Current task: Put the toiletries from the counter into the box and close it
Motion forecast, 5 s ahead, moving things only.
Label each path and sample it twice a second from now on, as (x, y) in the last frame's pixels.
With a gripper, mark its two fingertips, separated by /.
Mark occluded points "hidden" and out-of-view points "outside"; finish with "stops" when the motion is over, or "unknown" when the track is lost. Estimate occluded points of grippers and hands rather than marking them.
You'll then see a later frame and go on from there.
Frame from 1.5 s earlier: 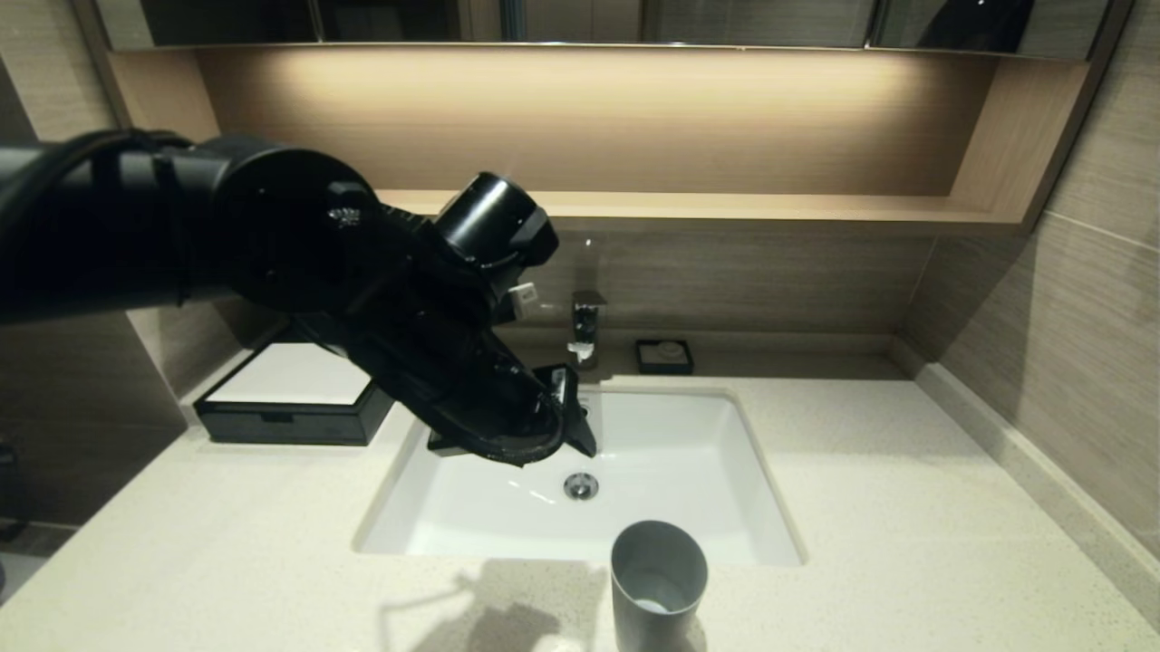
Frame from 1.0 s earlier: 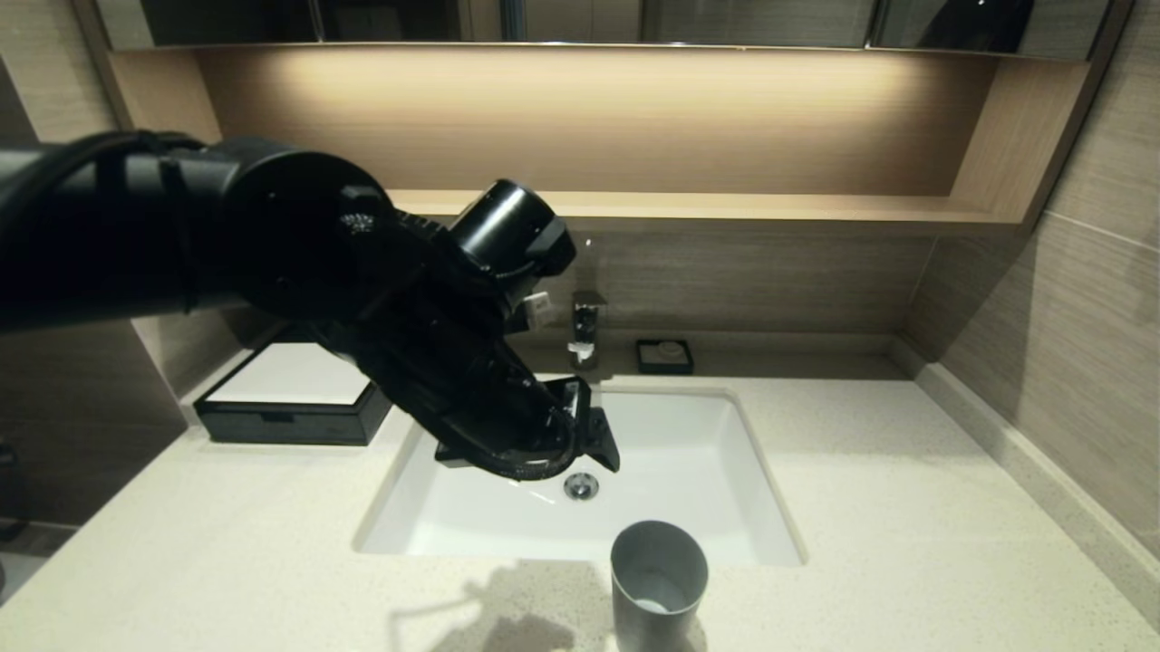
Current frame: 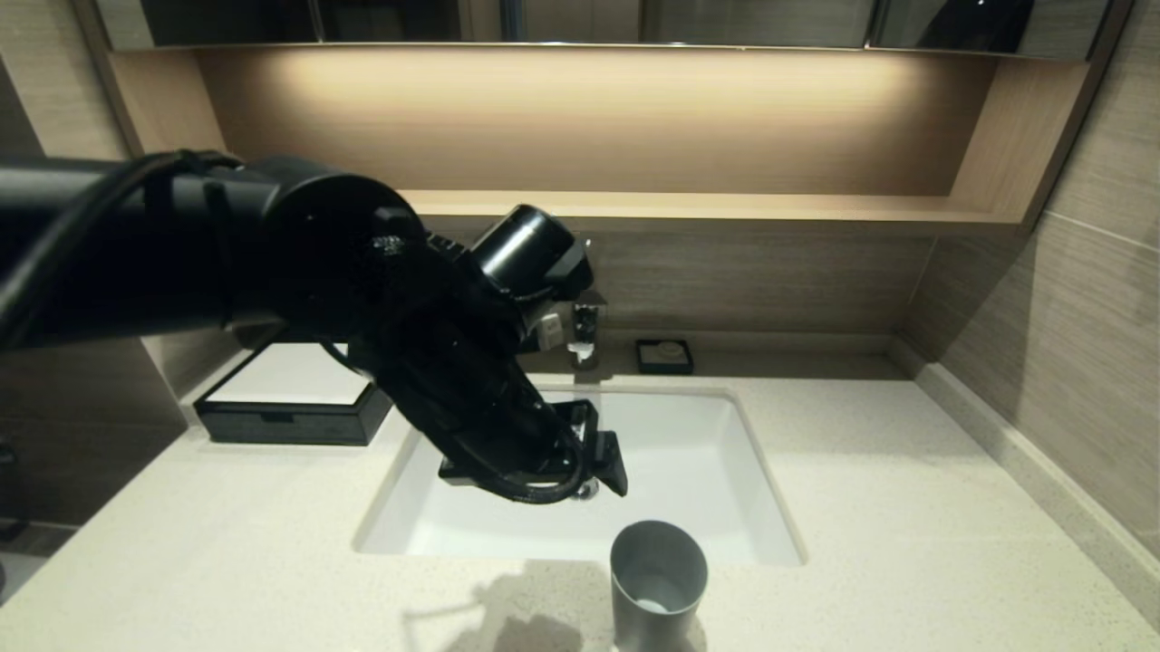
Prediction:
robot's left gripper: (512, 488)/(622, 489) (505, 498)/(616, 499) (509, 507)/(620, 506) (518, 518)/(631, 519) (521, 526)/(634, 529) (521, 531)/(636, 538) stops

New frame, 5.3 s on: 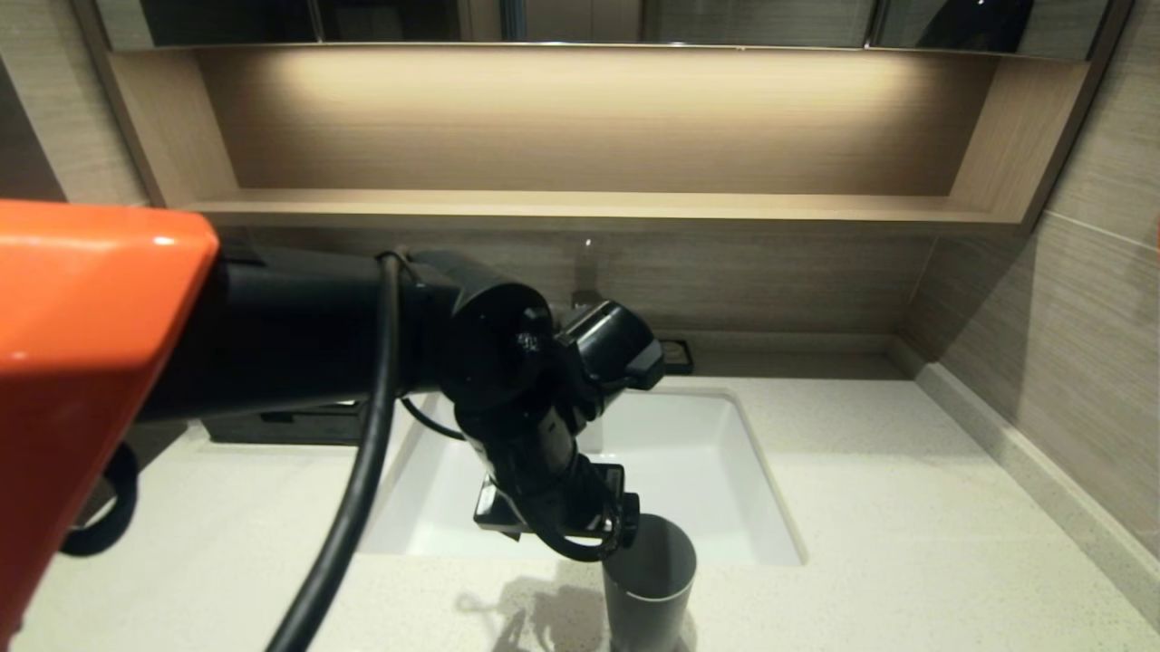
grey cup: (647, 589) (645, 588) (643, 586) (642, 584) (640, 581) (631, 565) (620, 561) stops
robot's left gripper: (516, 528)/(625, 539) (517, 530)/(625, 542) (517, 530)/(624, 543) (514, 529)/(621, 543) (511, 531)/(617, 545) (533, 538)/(589, 546) (556, 540)/(565, 542) (556, 541)/(565, 542) (556, 540)/(565, 541) (562, 532)/(569, 533) (570, 518)/(573, 518)

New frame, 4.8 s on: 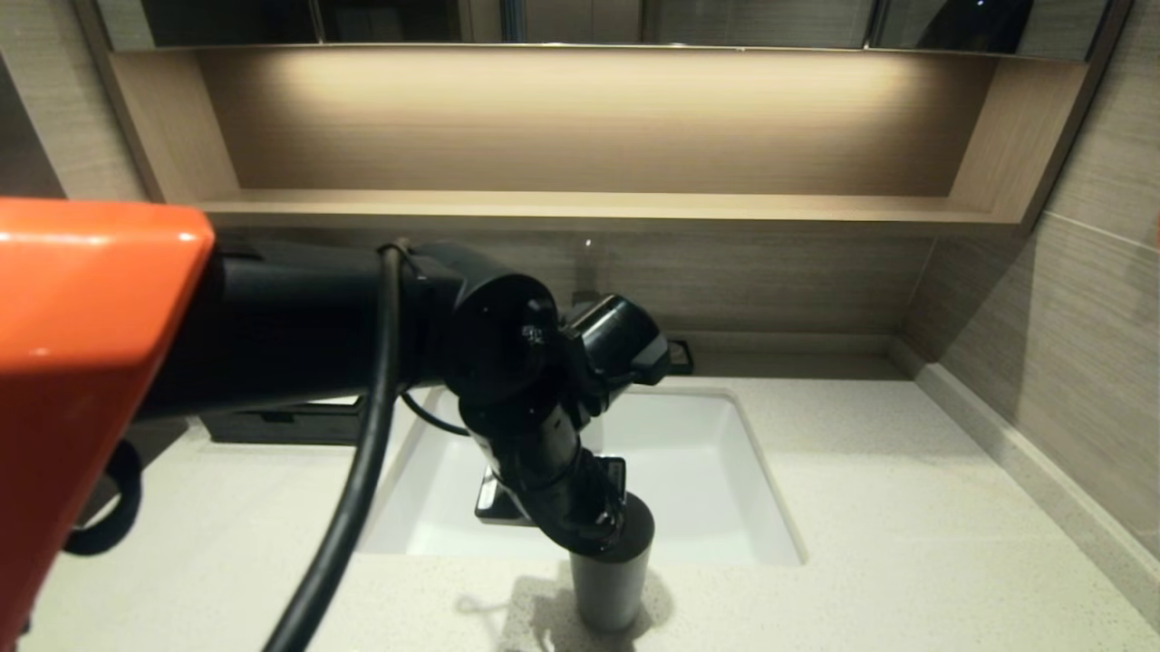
grey cup: (611, 561) (615, 548) (620, 534) (581, 495) (470, 422) (362, 398) (270, 395) (233, 441) (246, 451) (257, 464) (272, 469)
robot's left gripper: (566, 525)/(570, 526) (574, 509)/(577, 509) (574, 506)/(578, 506) (543, 469)/(547, 468) (430, 407)/(433, 406) (312, 382)/(315, 381) (220, 383)/(223, 382) (183, 429)/(186, 428) (195, 441)/(198, 440) (206, 453)/(209, 452) (221, 458)/(224, 457)

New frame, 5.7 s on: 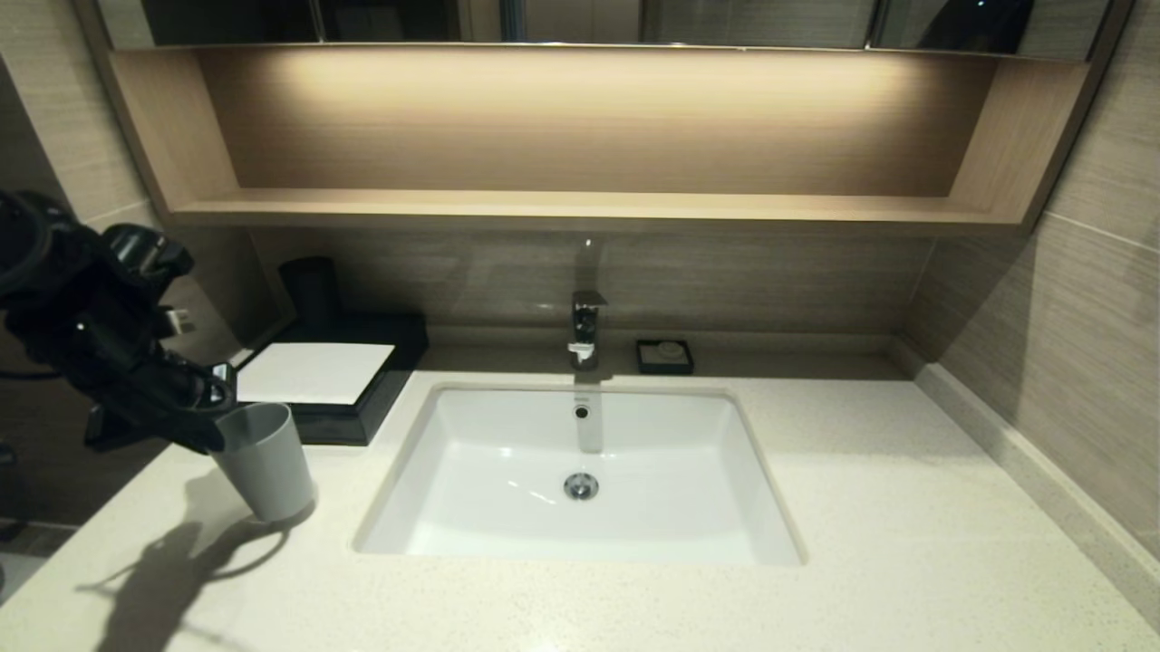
grey cup: (261, 460) (213, 468) (203, 473) stops
robot's left gripper: (213, 451)/(216, 450) (162, 460)/(165, 459) (151, 467)/(155, 465) (153, 473)/(157, 472) (134, 482)/(175, 467) (99, 471)/(191, 439) (79, 450)/(190, 415) (79, 480)/(195, 453) (77, 500)/(196, 475) (82, 511)/(199, 485) (97, 518)/(210, 493)

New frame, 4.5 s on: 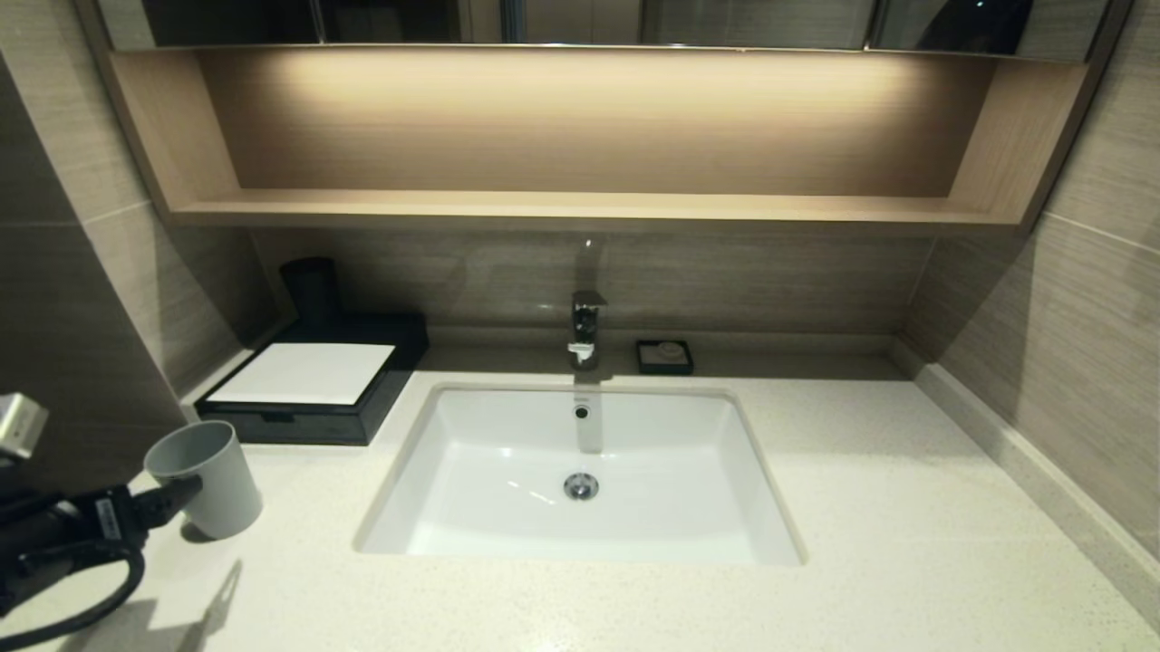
robot's left gripper: (83, 512)/(200, 486) (98, 518)/(210, 493) (113, 515)/(221, 491) (129, 518)/(232, 497) (147, 540)/(246, 520) (154, 550)/(251, 530) (156, 528)/(253, 511) (158, 516)/(254, 503) (169, 515)/(263, 505) (174, 507)/(267, 499) (181, 511)/(272, 503)

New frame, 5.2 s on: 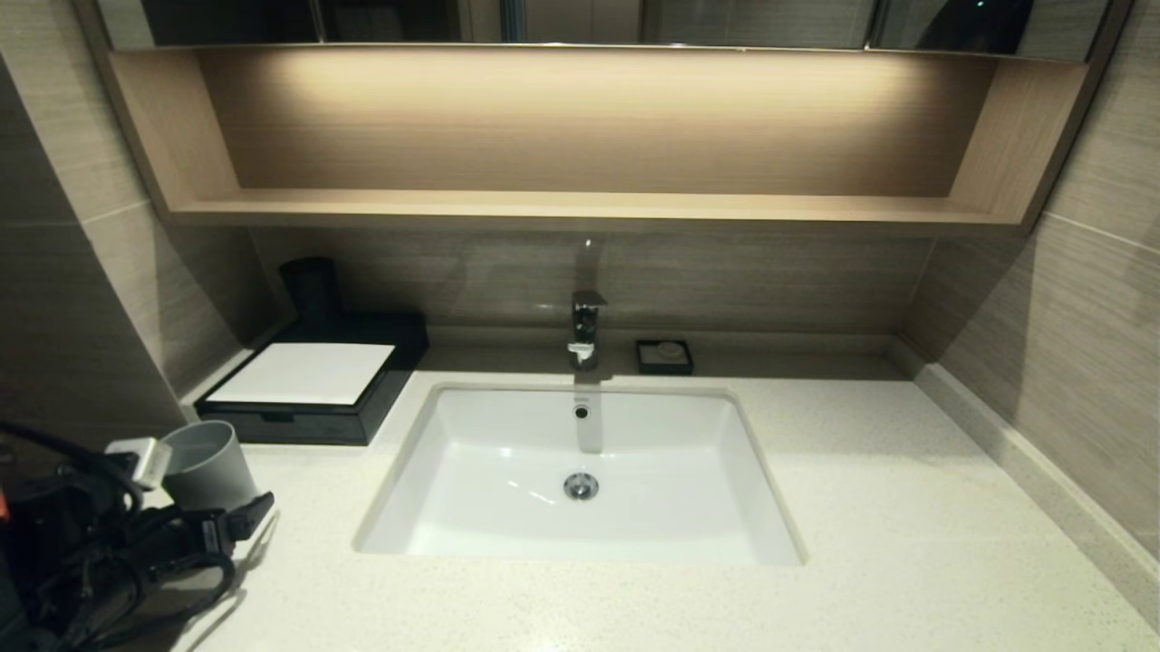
grey cup: (210, 478) (210, 478) (214, 476) (212, 473) (196, 451) (176, 402) (156, 351) (219, 307) (285, 300) (311, 308) (324, 317)
robot's left gripper: (182, 511)/(273, 502) (188, 507)/(278, 500) (207, 505)/(264, 500) (208, 502)/(262, 498) (196, 477)/(251, 473) (171, 443)/(230, 439) (149, 381)/(211, 379) (216, 343)/(275, 341) (278, 333)/(331, 333) (298, 338)/(348, 339) (310, 347)/(358, 347)

